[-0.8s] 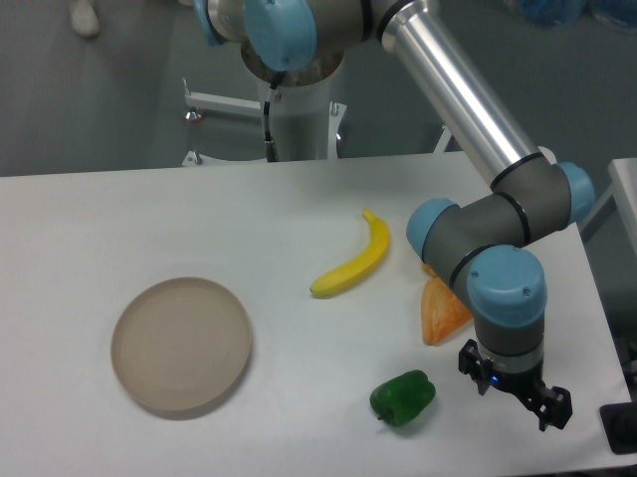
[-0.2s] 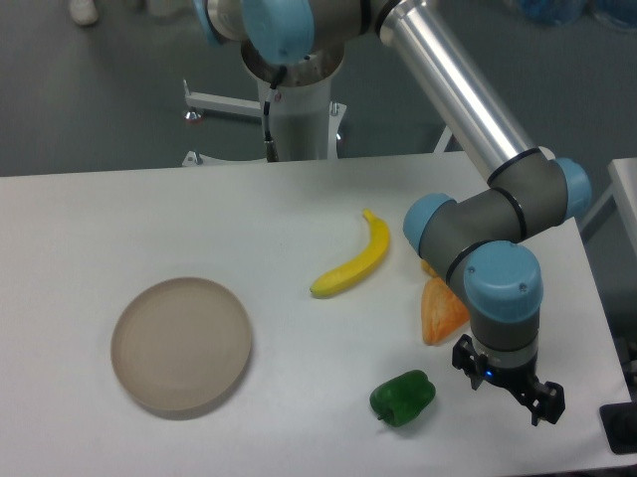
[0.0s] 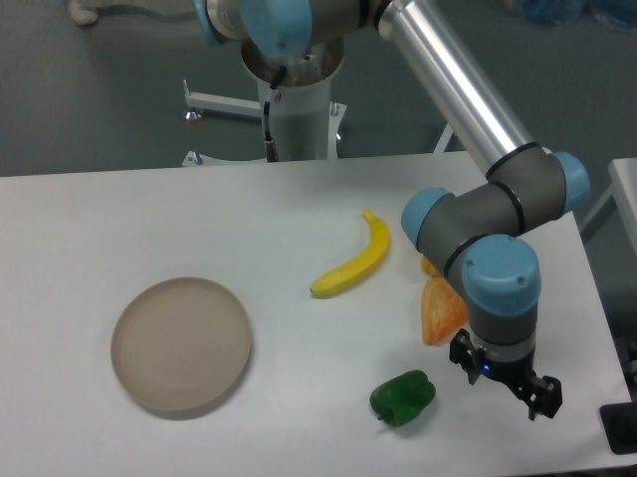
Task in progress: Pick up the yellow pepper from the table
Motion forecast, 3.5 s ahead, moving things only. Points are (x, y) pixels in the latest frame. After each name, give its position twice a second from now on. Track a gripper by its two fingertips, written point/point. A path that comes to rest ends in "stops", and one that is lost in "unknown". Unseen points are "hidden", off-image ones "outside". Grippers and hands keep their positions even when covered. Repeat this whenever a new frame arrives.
gripper: (534, 412)/(478, 379) (508, 354)/(455, 321) (477, 269)/(434, 236) (467, 256)/(428, 224) (477, 259)/(437, 227) (470, 262)/(431, 231) (463, 254)/(442, 237) (476, 256)/(455, 240)

